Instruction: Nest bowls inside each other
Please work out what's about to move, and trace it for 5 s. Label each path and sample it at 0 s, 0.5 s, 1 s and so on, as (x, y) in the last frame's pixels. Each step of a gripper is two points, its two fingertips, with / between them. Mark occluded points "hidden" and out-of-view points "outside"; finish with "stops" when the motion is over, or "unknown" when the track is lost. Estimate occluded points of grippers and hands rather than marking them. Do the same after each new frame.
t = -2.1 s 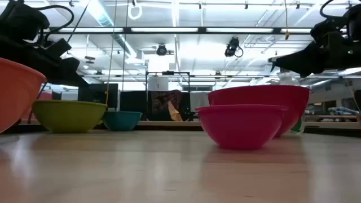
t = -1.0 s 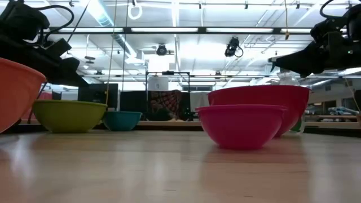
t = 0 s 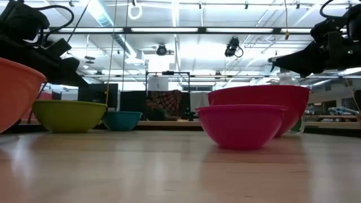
robot's left gripper: (83, 86)/(88, 86) (83, 86)/(87, 86) (88, 73)/(93, 71) (88, 38)/(90, 29) (88, 8)/outside outside (93, 9)/outside outside (42, 14)/outside (38, 43)/(15, 26) (31, 82)/(8, 73)
robot's right gripper: (275, 63)/(274, 65) (275, 63)/(274, 65) (280, 29)/(279, 34) (271, 2)/(268, 9) (206, 7)/(207, 14) outside outside (89, 1)/(95, 15) (82, 12)/(94, 31) (102, 45)/(117, 64) (105, 45)/(119, 64)

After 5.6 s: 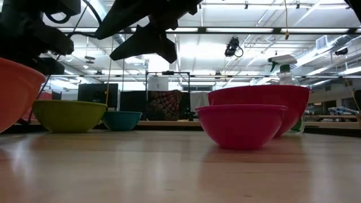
orange bowl: (16, 94) (31, 95) (46, 97) (61, 99) (80, 94) (119, 81) (182, 66) (224, 84) (257, 99) hidden hidden
robot's left gripper: (13, 98)/(1, 96) (14, 93)/(13, 93) (17, 92)/(17, 91) (56, 88)/(56, 88) (67, 84)/(68, 80) (83, 65)/(87, 47) (92, 43)/(97, 25) (97, 52)/(105, 37) (94, 65)/(106, 53) (79, 76)/(93, 67) (68, 98)/(75, 95)
robot's right gripper: (99, 39)/(113, 58) (98, 32)/(111, 53) (105, 41)/(119, 55) (118, 69)/(131, 77) (138, 85)/(140, 85) (161, 78)/(163, 78) (211, 53)/(212, 53) (263, 75)/(265, 75) (279, 92)/(281, 93) (270, 92)/(279, 93) (254, 57)/(265, 61)

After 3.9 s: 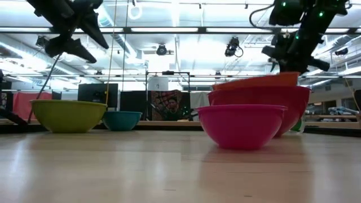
lime green bowl: (69, 116) (69, 116) (69, 116) (69, 116) (64, 115) (132, 80) (204, 62) (249, 69) (264, 89) hidden hidden
robot's left gripper: (96, 62)/(108, 49) (82, 74)/(95, 63) (71, 93)/(80, 87) (65, 113)/(62, 116) (61, 115)/(61, 116) (129, 73)/(129, 73) (201, 57)/(201, 57) (235, 88)/(235, 89) (241, 93)/(238, 96) (243, 69)/(238, 75) (206, 73)/(204, 69)
robot's right gripper: (278, 88)/(279, 88) (274, 98)/(281, 98) (256, 63)/(267, 66) (251, 52)/(261, 55) (249, 49)/(258, 53) (245, 45)/(253, 50) (273, 28)/(282, 35) (285, 35)/(295, 43) (278, 30)/(288, 38) stops

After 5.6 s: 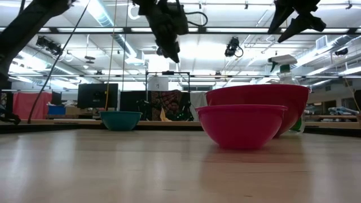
teal bowl: (121, 120) (121, 120) (121, 120) (121, 120) (121, 120) (121, 120) (123, 118) (130, 114) (145, 108) (197, 92) (239, 80)
robot's left gripper: (177, 62)/(177, 61) (148, 55)/(148, 55) (151, 33)/(151, 33) (135, 67)/(135, 67) (108, 91)/(116, 89) (96, 107)/(109, 106) (96, 120)/(106, 119) (100, 120)/(102, 120) (131, 105)/(131, 105) (198, 68)/(198, 68) (224, 87)/(225, 86)
robot's right gripper: (268, 35)/(278, 43) (256, 39)/(267, 47) (252, 37)/(261, 45) (250, 36)/(260, 44) (242, 38)/(252, 46) (232, 39)/(242, 48) (230, 37)/(239, 46) (230, 36)/(239, 46) (232, 32)/(241, 42) (236, 30)/(244, 40) (242, 14)/(249, 25)

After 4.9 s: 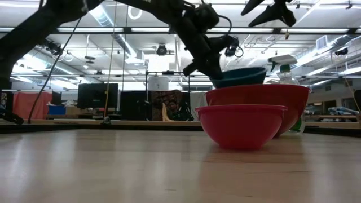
small pink bowl: (241, 126) (241, 126) (241, 126) (241, 126) (241, 126) (241, 126) (241, 126) (236, 126) (218, 106) (231, 32) (222, 47)
robot's left gripper: (222, 82)/(223, 81) (226, 86)/(231, 84) (211, 68)/(215, 66) (204, 67)/(206, 63) (183, 42)/(186, 35) (183, 39)/(185, 31) (190, 94)/(198, 80) (200, 125)/(212, 115) (203, 128)/(204, 128) (228, 46)/(229, 45) (216, 51)/(216, 50)
robot's right gripper: (241, 16)/(249, 27) (243, 13)/(250, 23) (245, 16)/(252, 26) (253, 49)/(262, 54) (232, 84)/(239, 88) (226, 94)/(233, 97) (236, 52)/(244, 59) (238, 50)/(245, 57) (238, 51)/(245, 58) (240, 51)/(247, 59) (250, 25)/(257, 32)

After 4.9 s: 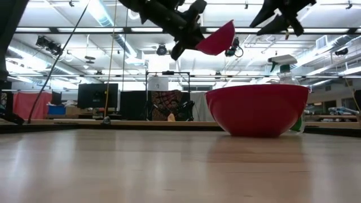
small pink bowl: (217, 40) (239, 77) hidden hidden hidden hidden hidden hidden hidden hidden hidden
robot's left gripper: (212, 50)/(213, 49) (233, 81)/(233, 81) (236, 98)/(238, 98) (228, 92)/(238, 91) (210, 73)/(215, 70) (158, 41)/(162, 34) (117, 23)/(120, 15) (106, 31)/(108, 22) (100, 56)/(102, 46) (98, 74)/(101, 65) (97, 82)/(100, 73)
robot's right gripper: (249, 29)/(256, 36) (247, 5)/(253, 12) (243, 1)/(248, 9) outside/(251, 8) (252, 11)/(258, 20) (255, 14)/(258, 22) (273, 0)/(274, 7) (287, 15)/(288, 22) (286, 36)/(286, 43) (277, 56)/(277, 63) (275, 61)/(275, 68)

